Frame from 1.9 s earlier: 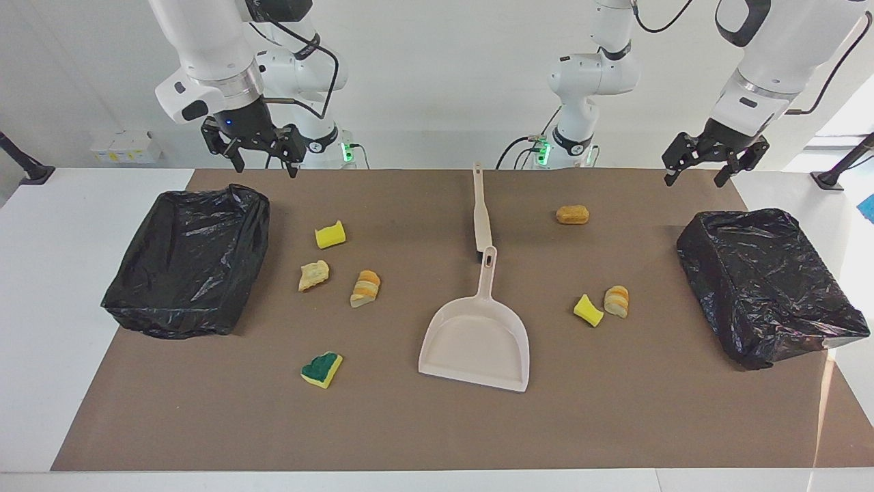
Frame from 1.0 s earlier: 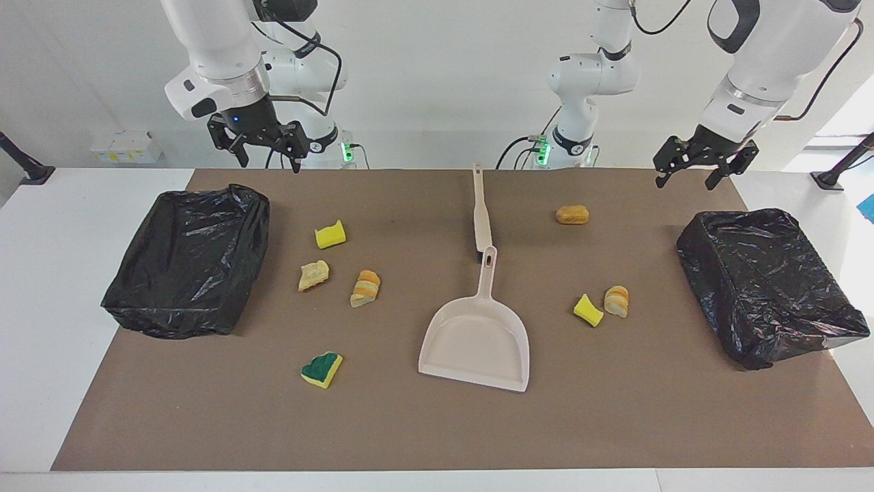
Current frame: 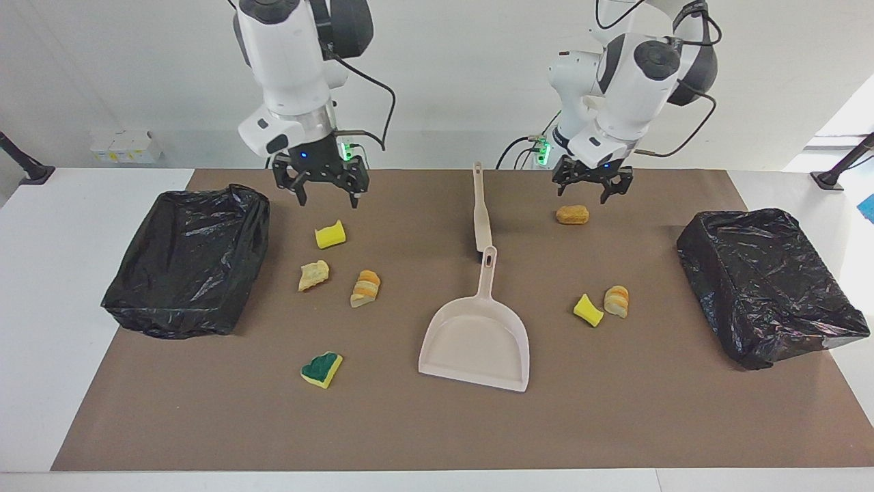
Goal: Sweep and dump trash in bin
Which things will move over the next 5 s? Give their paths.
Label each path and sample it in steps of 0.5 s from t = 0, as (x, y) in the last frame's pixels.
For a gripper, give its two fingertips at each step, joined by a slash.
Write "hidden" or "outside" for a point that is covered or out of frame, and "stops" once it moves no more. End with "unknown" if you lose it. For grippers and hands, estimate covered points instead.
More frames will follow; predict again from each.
beige dustpan: (477, 335) (477, 335) (477, 335) (477, 335) (479, 336) (476, 337) (469, 312) (450, 293) (433, 284) (430, 277) (437, 275)
beige hand brush: (482, 217) (482, 217) hidden hidden hidden hidden (495, 218) (497, 226) (497, 228) (500, 227) (526, 236)
robot's left gripper: (562, 194)/(602, 201) (484, 198)/(518, 205) (459, 194)/(490, 199) (464, 197)/(485, 200) (474, 194)/(485, 195) (481, 195)/(490, 195) (486, 195)/(495, 195) (488, 203)/(497, 203) (486, 209)/(505, 208) (491, 209)/(500, 209) (505, 211)/(514, 210)
robot's right gripper: (304, 202)/(351, 205) (396, 262)/(439, 265) (453, 280)/(493, 284) (466, 285)/(505, 288) (477, 289)/(493, 290) (471, 295)/(485, 295) (444, 265)/(457, 261) (410, 259)/(419, 250) (380, 271)/(385, 260) (382, 267)/(385, 255) (388, 269)/(389, 258)

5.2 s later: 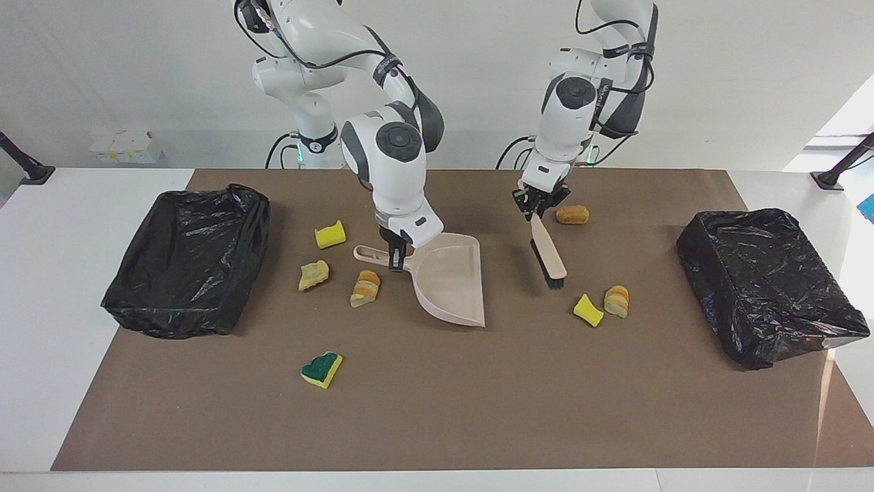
beige dustpan: (442, 275) (464, 287) (468, 300) (477, 303) (484, 304) (482, 305) (481, 303) (471, 295) (460, 286) stops
beige hand brush: (544, 242) (601, 265) (645, 283) (633, 288) (574, 290) (531, 280) (531, 262) (563, 226) (569, 200) (559, 208) (541, 229)
yellow sponge: (589, 310) (589, 310) (589, 310) (578, 311) (535, 309) (496, 312) (491, 319) (482, 310) (472, 300) stops
small striped bread piece: (616, 301) (616, 301) (616, 301) (603, 304) (558, 306) (507, 299) (479, 296) (469, 288) (457, 279) stops
golden brown bread roll: (572, 215) (572, 215) (572, 215) (572, 215) (572, 215) hidden (572, 215) (572, 215) (569, 218) (560, 229) (537, 251)
robot's left gripper: (528, 219)/(537, 218) (586, 242)/(595, 240) (634, 262)/(644, 261) (629, 263)/(639, 262) (565, 268)/(574, 268) (502, 251)/(512, 252) (515, 240)/(524, 239) (542, 209)/(549, 203) (551, 187)/(554, 179) (537, 196)/(541, 189) (521, 214)/(528, 210)
robot's right gripper: (397, 271)/(398, 259) (420, 283)/(420, 272) (421, 296)/(422, 284) (432, 300)/(433, 288) (440, 297)/(441, 285) (438, 297)/(440, 285) (436, 297)/(437, 285) (427, 291)/(427, 279) (412, 286)/(411, 274) stops

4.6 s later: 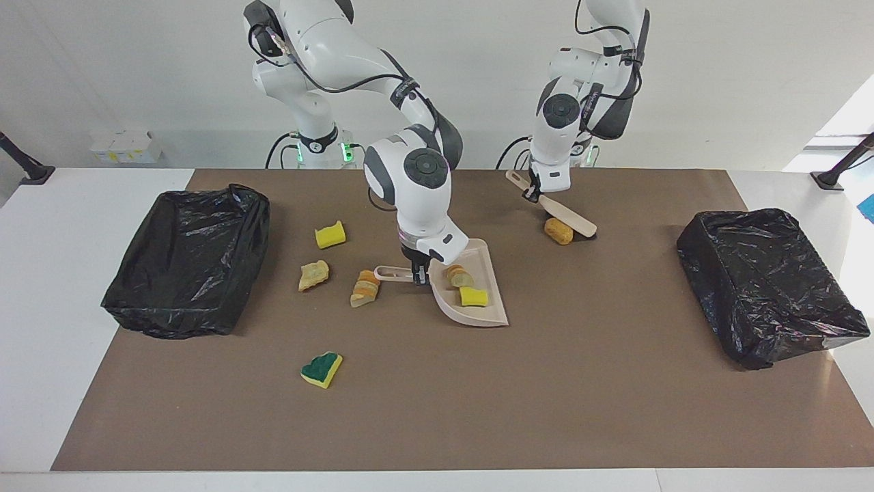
beige dustpan: (463, 283) (462, 287) (460, 287) (455, 291) (431, 284) (365, 273) (256, 261) (197, 246) (158, 232) (166, 230) (163, 222)
beige hand brush: (557, 209) (537, 235) (505, 257) (495, 259) (517, 253) (513, 221) (493, 214) (486, 215) stops
yellow sponge: (474, 297) (473, 302) (472, 302) (454, 309) (422, 305) (356, 297) (237, 286) (180, 270) (145, 255) (162, 255) (191, 256)
small striped bread piece: (459, 276) (459, 281) (459, 280) (445, 286) (416, 281) (353, 270) (244, 259) (184, 243) (145, 229) (157, 230) (199, 238)
golden brown bread roll: (559, 231) (531, 256) (481, 277) (471, 287) (446, 282) (382, 270) (268, 259) (208, 244) (176, 230) (223, 233) (232, 233)
robot's left gripper: (534, 201)/(539, 194) (517, 219)/(524, 215) (491, 236)/(499, 235) (472, 238)/(481, 238) (505, 232)/(514, 232) (503, 196)/(512, 196) (481, 193)/(489, 193) (475, 197)/(497, 196) (503, 211)/(537, 209) (571, 225)/(609, 226) (632, 205)/(676, 207)
robot's right gripper: (418, 285)/(416, 273) (418, 286)/(417, 274) (418, 286)/(418, 275) (418, 286)/(418, 274) (385, 283)/(386, 271) (312, 273)/(314, 259) (200, 262)/(205, 249) (113, 230)/(119, 218) (94, 226)/(98, 213) (107, 226)/(109, 214) (106, 218)/(107, 205)

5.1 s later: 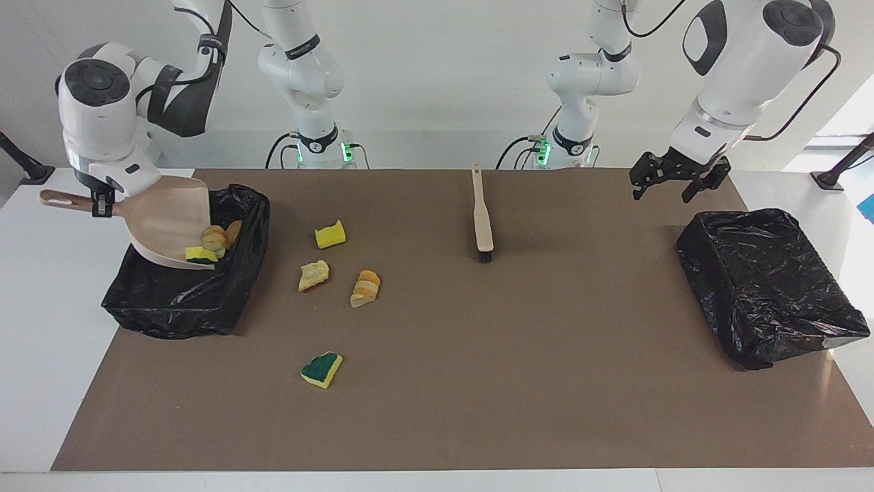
beige dustpan: (161, 219) (146, 206) (138, 194) (142, 200) (171, 217) (218, 242) (287, 287) (354, 337) (424, 348) (470, 342) (489, 336)
yellow sponge: (201, 256) (191, 244) (197, 238) (197, 254) hidden hidden (197, 256) stops
small striped bread piece: (213, 241) (228, 247) (229, 247) (229, 247) (229, 247) (229, 247) hidden (229, 247) stops
robot's left gripper: (639, 195)/(685, 197) (669, 186)/(717, 188) (667, 192)/(714, 194) stops
robot's right gripper: (103, 215)/(103, 202) (86, 199)/(87, 186) (76, 182)/(77, 168) (83, 177)/(87, 164) (110, 182)/(119, 171) (163, 199)/(176, 191) (252, 231)/(267, 226) (328, 293)/(343, 289) (427, 291)/(441, 291) (466, 293)/(479, 293) (479, 289)/(493, 289)

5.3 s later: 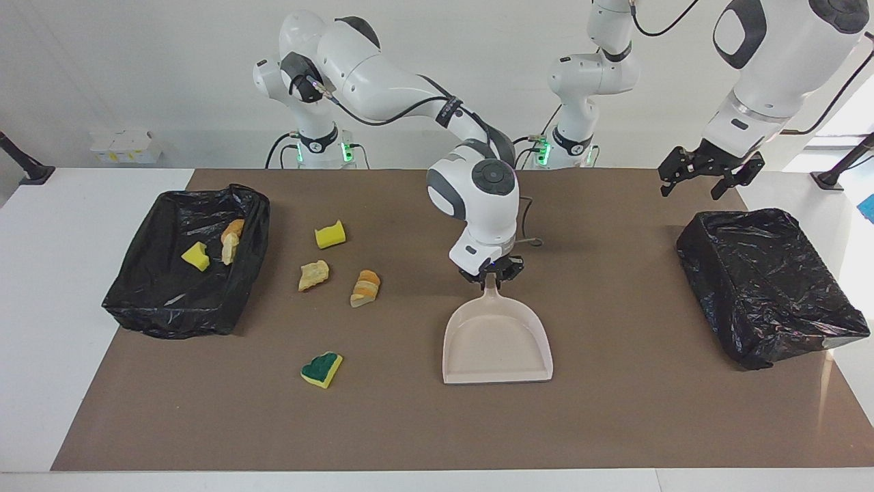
beige hand brush: hidden hidden hidden (482, 217) (482, 217) (482, 217) (482, 217) (480, 217) (467, 218) (431, 216) (385, 210)
robot's left gripper: (667, 193)/(714, 195) (667, 193)/(714, 195) (666, 193)/(712, 196) (656, 206)/(702, 209) (633, 223)/(679, 229) (584, 256)/(627, 264) (509, 272)/(549, 280) (479, 262)/(516, 266) (479, 263)/(511, 266) (476, 262)/(501, 264) (492, 268)/(505, 270)
robot's right gripper: (484, 288)/(497, 287) (486, 285)/(502, 284) (486, 278)/(514, 276) (481, 223)/(518, 221) (467, 187)/(501, 185) (458, 176)/(489, 175) (463, 183)/(487, 181) (471, 185)/(480, 185) (467, 191)/(476, 191) (425, 176)/(435, 177) (390, 175)/(400, 177)

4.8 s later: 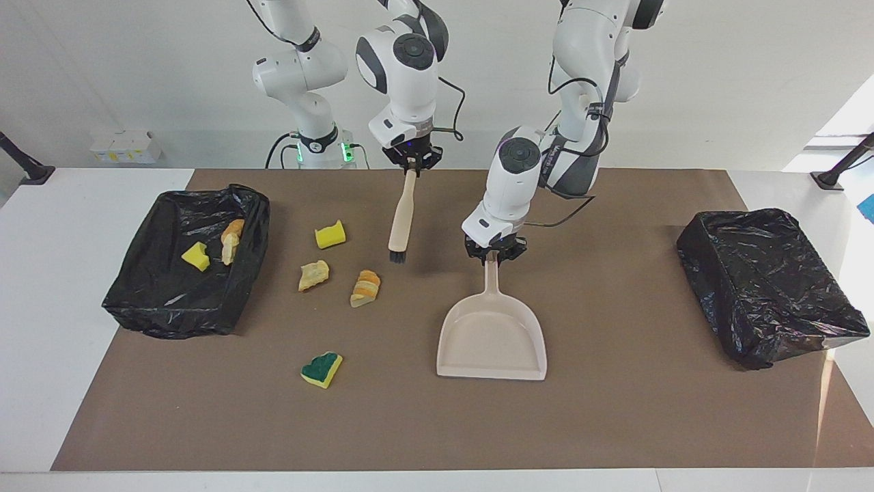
beige dustpan: (492, 332) (511, 345) (507, 346) (504, 345) (504, 344) (500, 342) (513, 339) (520, 318) (493, 299) (466, 282) (463, 280)
beige hand brush: (403, 212) (365, 208) (343, 200) (337, 193) (333, 197) (332, 218) (346, 247) (345, 242) (310, 254) (302, 261) (335, 261)
yellow sponge: (329, 235) (329, 235) (329, 235) (329, 235) (330, 235) (328, 248) (347, 282) (358, 279) (355, 280) (357, 280) (363, 277)
pale bread chunk: (314, 275) (314, 275) (314, 275) (314, 275) (314, 275) (314, 275) (314, 297) (320, 301) (320, 301) (326, 301) (347, 301)
robot's left gripper: (482, 264)/(497, 266) (508, 273)/(521, 275) (510, 274)/(523, 277) (498, 274)/(524, 280) (498, 276)/(522, 281) (505, 275)/(518, 278) (530, 274)/(543, 279) (559, 256)/(571, 264) (545, 252)/(554, 262) (517, 244)/(524, 255) (517, 244)/(523, 254)
robot's right gripper: (408, 173)/(418, 175) (375, 171)/(384, 174) (361, 160)/(370, 163) (356, 155)/(364, 159) (355, 161)/(363, 166) (355, 181)/(363, 185) (369, 213)/(377, 216) (363, 195)/(372, 198) (307, 213)/(317, 212) (288, 220)/(299, 218) (330, 221)/(340, 219)

